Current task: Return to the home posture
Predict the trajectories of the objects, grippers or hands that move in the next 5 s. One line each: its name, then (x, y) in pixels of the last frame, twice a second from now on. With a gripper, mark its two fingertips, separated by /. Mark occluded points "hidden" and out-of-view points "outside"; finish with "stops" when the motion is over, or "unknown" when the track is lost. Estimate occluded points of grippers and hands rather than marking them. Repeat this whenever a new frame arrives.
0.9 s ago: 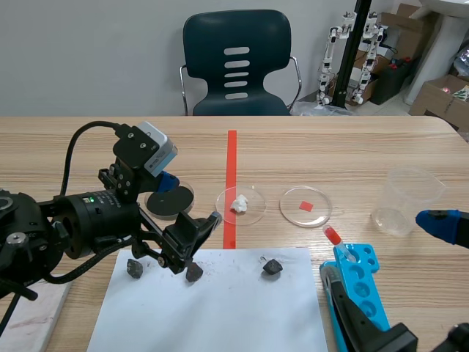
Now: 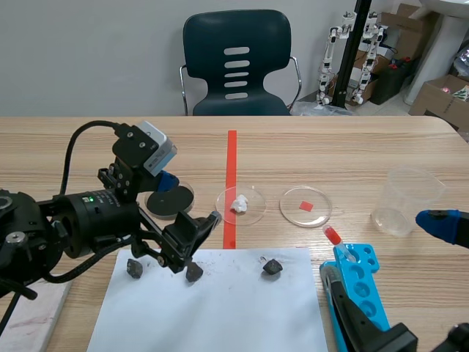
robot's left gripper: (177, 186)/(212, 213) (141, 160)/(177, 194) (74, 210)/(111, 257) (80, 228)/(118, 292) (78, 225)/(119, 286) stops

